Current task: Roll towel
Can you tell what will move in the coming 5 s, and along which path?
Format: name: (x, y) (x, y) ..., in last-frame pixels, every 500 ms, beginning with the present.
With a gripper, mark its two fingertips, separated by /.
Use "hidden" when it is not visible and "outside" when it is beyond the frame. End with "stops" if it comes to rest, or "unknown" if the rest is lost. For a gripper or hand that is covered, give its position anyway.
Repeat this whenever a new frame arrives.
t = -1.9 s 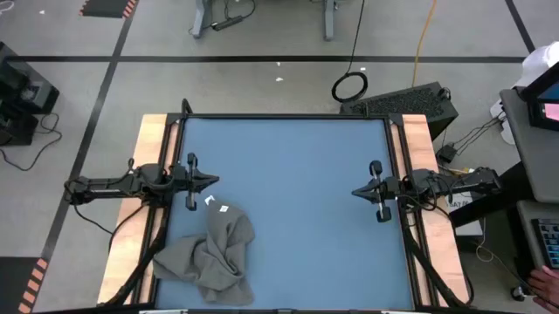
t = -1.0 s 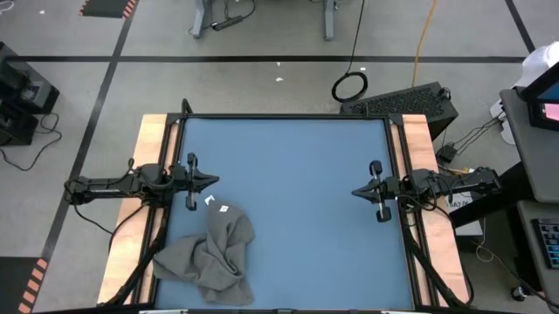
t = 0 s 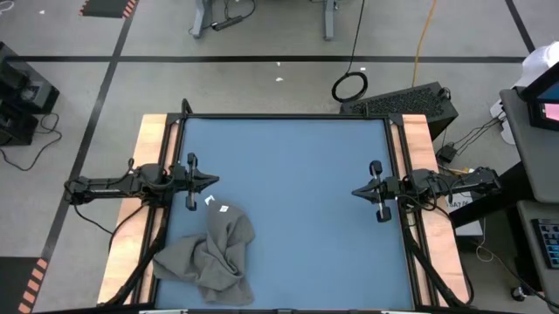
robot's left gripper: (219, 180)/(219, 180) (219, 180)/(219, 180) (219, 180)/(219, 180) (219, 180)/(219, 180) (219, 180)/(219, 180) (219, 179)/(219, 179) (216, 173)/(216, 174) (212, 161)/(212, 161) (214, 133)/(214, 134) (243, 137)/(243, 137) (258, 164)/(258, 165)
robot's right gripper: (352, 193)/(352, 193) (352, 193)/(352, 193) (352, 193)/(352, 193) (352, 193)/(352, 193) (352, 193)/(352, 193) (352, 193)/(352, 193) (352, 193)/(352, 193) (352, 193)/(352, 193) (352, 192)/(352, 192) (360, 185)/(360, 185) (362, 176)/(362, 176)

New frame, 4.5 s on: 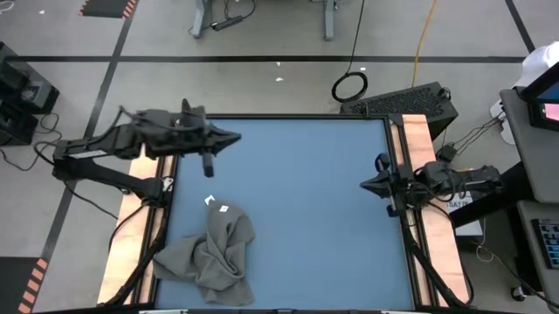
gray towel: (212, 257) (212, 257) (212, 257) (212, 257) (212, 257) (212, 257) (214, 257) (220, 250) (229, 236) (234, 228) (240, 221)
robot's left gripper: (243, 137)/(243, 137) (258, 164)/(258, 165) (245, 200)/(245, 200) (220, 216)/(223, 218) (204, 206)/(213, 212) (205, 209)/(212, 214) (220, 212)/(221, 213) (253, 197)/(253, 197) (265, 181)/(265, 181) (265, 177)/(265, 177) (266, 161)/(266, 161)
robot's right gripper: (360, 185)/(360, 185) (362, 176)/(362, 176) (349, 166)/(349, 166) (331, 192)/(331, 192) (344, 210)/(344, 210) (344, 209)/(344, 209) (333, 198)/(333, 198) (310, 196)/(310, 196) (297, 201)/(298, 194) (278, 188)/(281, 177) (278, 164)/(279, 151)

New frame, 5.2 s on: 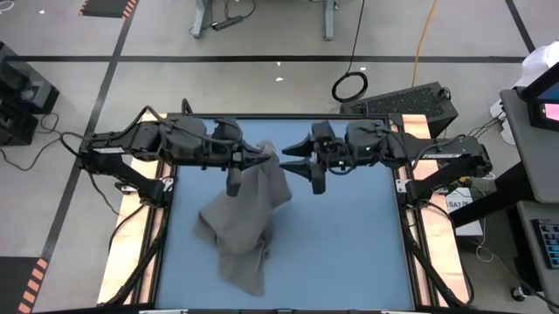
gray towel: (244, 217) (253, 212) (262, 208) (266, 210) (283, 222) (294, 225) (295, 225) (295, 225) (295, 225) (294, 226) (288, 232)
robot's left gripper: (272, 155)/(272, 155) (286, 141)/(286, 142) (298, 140)/(298, 141) (290, 153)/(291, 154) (271, 166)/(277, 177) (243, 190)/(252, 198) (249, 193)/(255, 199) (243, 206)/(243, 206) (246, 197)/(251, 203) (252, 197)/(259, 203) (231, 214)/(231, 214)
robot's right gripper: (280, 164)/(282, 153) (286, 178)/(291, 166) (287, 182)/(290, 174) (303, 196)/(304, 196) (355, 210)/(355, 209) (365, 221)/(365, 221) (363, 223)/(363, 223) (361, 219)/(361, 219) (358, 216)/(358, 216) (358, 216)/(358, 216) (346, 204)/(346, 203)

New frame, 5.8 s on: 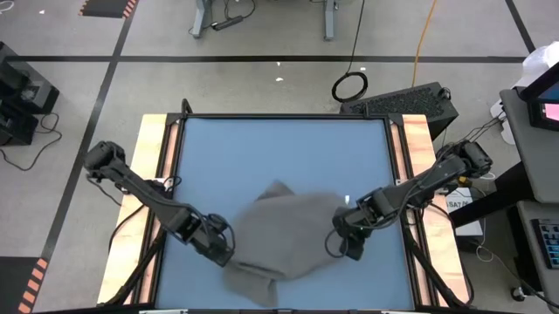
gray towel: (279, 242) (276, 243) (273, 244) (273, 244) (273, 244) (273, 244) (273, 241) (263, 230) (257, 224) stops
robot's left gripper: (217, 255)/(217, 255) (206, 253)/(207, 254) (204, 247)/(214, 252) (238, 193)/(246, 199) (265, 187)/(270, 194) (273, 190)/(277, 197) (273, 182)/(273, 183) (242, 161)/(242, 161) (243, 166)/(243, 166) (243, 169)/(243, 169) (240, 172)/(240, 172)
robot's right gripper: (351, 245)/(352, 242) (357, 220)/(366, 212) (341, 219)/(350, 216) (341, 223)/(351, 220) (346, 231)/(356, 229) (348, 230)/(358, 227) (346, 226)/(355, 223) (341, 210)/(350, 208) (332, 180)/(341, 182) (314, 174)/(322, 174) (308, 179)/(310, 179)

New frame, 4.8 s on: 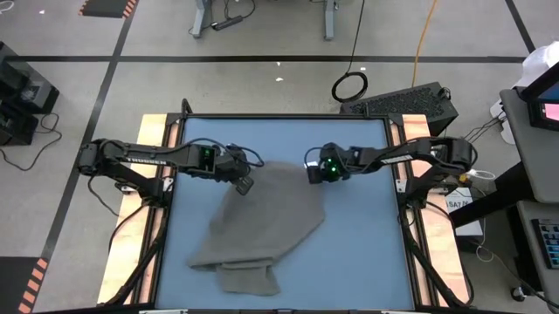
gray towel: (258, 224) (258, 223) (266, 217) (284, 191) (292, 175) (292, 175) (286, 180) (281, 184) (275, 187) (272, 183) (268, 180)
robot's left gripper: (242, 171)/(243, 172) (240, 167)/(241, 167) (252, 115)/(260, 121) (275, 137)/(282, 147) (283, 198)/(286, 212) (299, 231)/(300, 244) (288, 229)/(288, 230) (264, 217)/(264, 217) (241, 174)/(241, 174) (240, 154)/(240, 154) (235, 143)/(235, 143)
robot's right gripper: (309, 179)/(316, 179) (303, 184)/(303, 184) (310, 142)/(310, 142) (318, 98)/(318, 98) (319, 98)/(319, 98) (323, 100)/(323, 100) (323, 119)/(323, 119) (336, 158)/(336, 158) (335, 173)/(336, 172) (347, 167)/(356, 161) (344, 185)/(348, 174)

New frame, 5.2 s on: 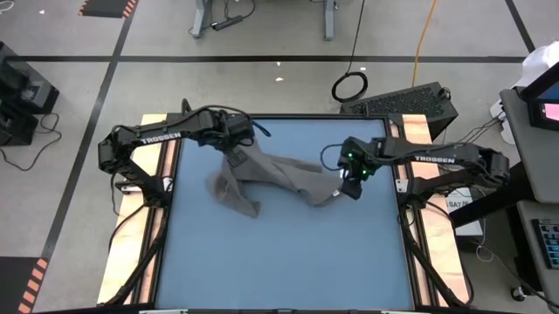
robot's left gripper: (230, 142)/(230, 142) (229, 142)/(229, 142) (229, 142)/(229, 142) (229, 146)/(230, 147) (238, 146)/(243, 153) (264, 154)/(263, 164) (256, 153)/(258, 161) (256, 158)/(257, 163) (246, 159)/(247, 160) (250, 152)/(251, 162) (252, 156)/(254, 162)
robot's right gripper: (342, 189)/(346, 179) (346, 191)/(351, 182) (347, 189)/(353, 184) (347, 192)/(348, 191) stops

